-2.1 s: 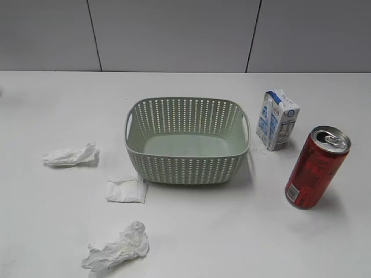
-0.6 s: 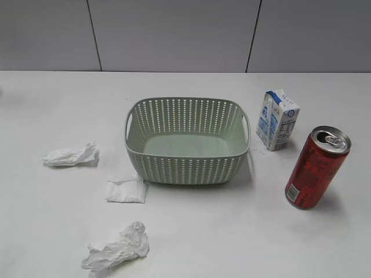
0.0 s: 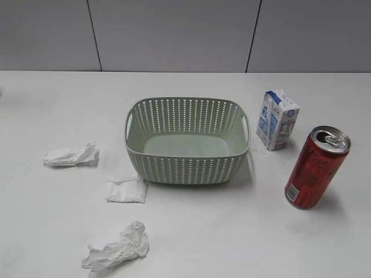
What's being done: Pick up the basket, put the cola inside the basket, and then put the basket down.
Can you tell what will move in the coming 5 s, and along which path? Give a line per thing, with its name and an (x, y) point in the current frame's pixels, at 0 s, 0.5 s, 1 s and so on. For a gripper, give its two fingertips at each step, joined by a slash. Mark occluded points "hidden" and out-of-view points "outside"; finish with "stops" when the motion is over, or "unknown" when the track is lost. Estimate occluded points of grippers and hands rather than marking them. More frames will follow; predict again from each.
green perforated plastic basket: (187, 141) (187, 141) (187, 141) (187, 141) (187, 141) (187, 141) (187, 140) (185, 139) (185, 129) (172, 149) (170, 150)
robot's left gripper: outside outside (12, 52)/(52, 47) (113, 103)/(148, 107) (118, 126)/(150, 129) (125, 138)/(144, 139) (133, 138)/(135, 139) (132, 132)/(132, 132) (125, 129)/(126, 129) (114, 151)/(114, 151) (111, 149)/(111, 149)

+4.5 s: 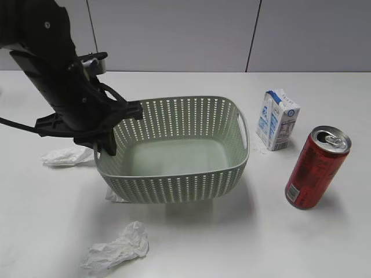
green perforated plastic basket: (172, 149) (170, 150) (168, 150) (169, 149) (167, 150) (166, 151) (166, 150) (167, 150) (166, 150) (165, 152) (164, 153)
red cola can: (317, 167) (317, 167) (317, 167) (317, 167) (317, 168) (316, 168) (311, 153) (253, 90) (215, 83) (194, 119) (189, 128)
robot's right gripper: outside/(258, 44) outside (333, 128)/outside (308, 133)/(350, 129) (307, 139)/(349, 137) (306, 153)/(338, 152) (312, 133)/(344, 129) (258, 22)/(292, 14) (187, 99)/(214, 86) (176, 120)/(206, 105) (172, 44)/(208, 32)

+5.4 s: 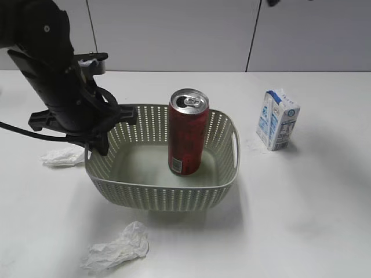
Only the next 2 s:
green perforated plastic basket: (162, 157) (165, 149) (172, 144) (178, 140) (184, 135)
red cola can: (188, 132) (190, 125) (191, 127) (192, 128) (193, 130)
robot's left gripper: (106, 151)/(106, 151) (109, 141)/(109, 141) (116, 106)/(116, 106) (127, 131)/(127, 131) (122, 129)/(150, 125)
robot's right gripper: (280, 4)/outside outside outside outside outside

